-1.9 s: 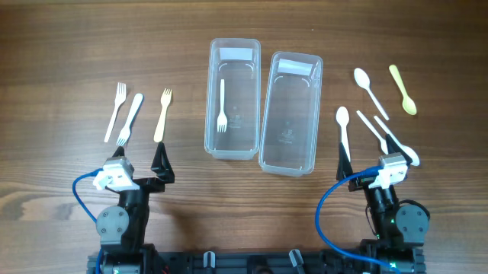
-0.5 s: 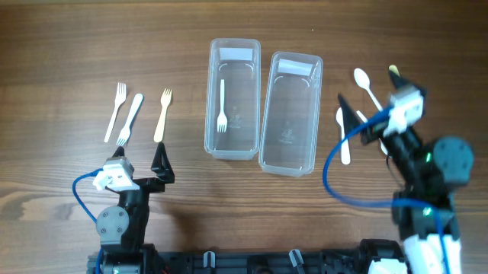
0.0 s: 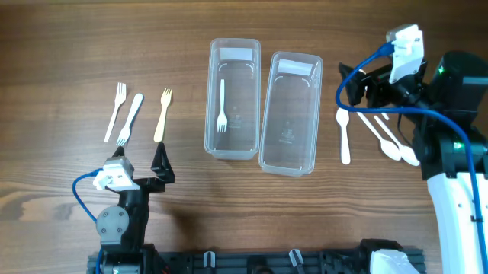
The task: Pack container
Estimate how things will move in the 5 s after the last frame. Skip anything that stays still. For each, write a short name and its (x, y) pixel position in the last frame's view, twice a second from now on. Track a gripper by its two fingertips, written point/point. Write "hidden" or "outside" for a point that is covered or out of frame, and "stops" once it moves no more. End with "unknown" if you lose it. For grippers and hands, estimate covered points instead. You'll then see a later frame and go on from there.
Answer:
robot's right gripper: (341, 69)/(382, 52) (350, 96)/(387, 99) (350, 125)/(386, 131) (348, 131)/(383, 135) (336, 131)/(371, 132) (334, 131)/(368, 132) (332, 125)/(366, 134) (353, 116)/(383, 132) (381, 87)/(418, 92) (380, 86)/(416, 86) (383, 89)/(419, 90)

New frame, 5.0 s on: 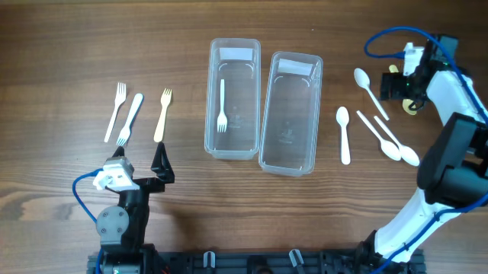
yellow plastic spoon: (403, 91) (403, 91) (403, 91) (403, 91) (403, 90) (404, 90) (415, 68) (368, 41) (312, 73) (292, 111) (290, 119)
robot's right gripper: (383, 89)/(419, 90) (389, 88)/(424, 89) (387, 87)/(422, 89) (387, 87)/(421, 88) (386, 85)/(418, 88) (403, 86)/(406, 87) (414, 61)/(416, 61) (363, 38)/(366, 38) (303, 70)/(305, 70) (285, 76)/(315, 81) (354, 56)/(391, 56)

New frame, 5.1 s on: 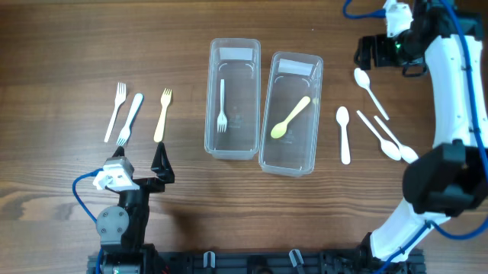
white plastic spoon: (370, 91) (370, 91) (370, 91) (370, 91) (370, 91) (370, 91) (369, 91) (370, 68) (329, 62) (292, 88) (277, 99)
robot's right gripper: (355, 60)/(392, 57) (355, 78)/(388, 70) (357, 84)/(386, 72) (353, 95)/(382, 84) (355, 100)/(383, 89) (355, 101)/(383, 89) (368, 92)/(369, 92) (369, 67)/(369, 67) (327, 62)/(328, 62) (291, 64)/(323, 72) (357, 71)/(395, 75)

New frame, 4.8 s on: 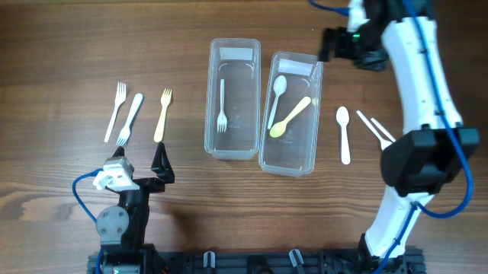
robot's right gripper: (325, 58)/(361, 65) (356, 79)/(394, 85) (347, 124)/(384, 130) (349, 120)/(385, 124) (360, 127)/(396, 126) (367, 126)/(401, 122) (365, 127)/(399, 123) (368, 126)/(395, 124) (374, 124)/(390, 123) (376, 121)/(390, 120) (379, 118)/(389, 117)

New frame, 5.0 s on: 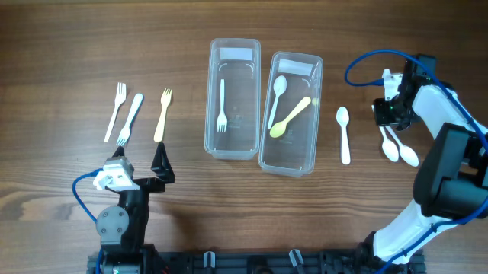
white plastic spoon: (385, 136) (385, 136) (385, 136) (383, 136) (387, 121) (383, 112) (378, 113) stops
robot's right gripper: (379, 118)/(389, 117) (374, 116)/(386, 115) (370, 113)/(384, 112) (373, 112)/(378, 112) (378, 104)/(378, 104) (369, 61)/(369, 61) (338, 66)/(364, 69) (367, 71)/(403, 83) (366, 94)/(400, 108) (361, 102)/(392, 117) (359, 102)/(390, 117)

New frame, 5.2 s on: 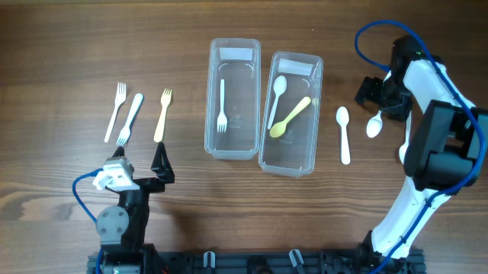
white plastic spoon: (379, 113) (373, 111) (345, 94) (300, 114) (278, 133) stops
white plastic spoon: (407, 141) (407, 141) (407, 141) hidden hidden (407, 141) (407, 141) (407, 141) (407, 141) (407, 141) (411, 127)
robot's right gripper: (362, 103)/(388, 115) (374, 107)/(375, 107) (358, 68)/(359, 68) (295, 88)/(315, 92) (339, 69)/(377, 82) (392, 98)/(430, 113) (396, 123)/(432, 133) (392, 123)/(427, 132) (389, 126)/(423, 134) (401, 130)/(410, 132) (411, 116)/(412, 117)

